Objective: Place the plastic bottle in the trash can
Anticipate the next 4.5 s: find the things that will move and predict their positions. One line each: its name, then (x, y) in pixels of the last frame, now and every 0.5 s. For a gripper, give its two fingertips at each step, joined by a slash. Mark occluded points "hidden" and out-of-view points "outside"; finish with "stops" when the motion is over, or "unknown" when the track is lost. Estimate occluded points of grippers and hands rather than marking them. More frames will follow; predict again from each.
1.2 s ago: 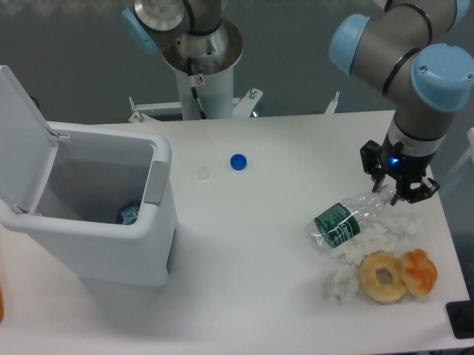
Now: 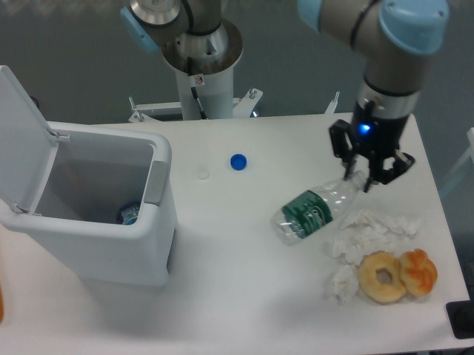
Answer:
green-labeled clear plastic bottle: (318, 208) (243, 182) (147, 162) (100, 153) (104, 159) (121, 175) (110, 220) stops
gripper: (363, 189)/(360, 187) (294, 159)/(291, 157) (197, 141)/(192, 138) (163, 135)/(159, 131) (169, 141)/(163, 136) (174, 151)/(157, 136) (178, 156)/(145, 129) (253, 155)/(211, 135) (327, 181)/(281, 164) (376, 215)/(334, 194)

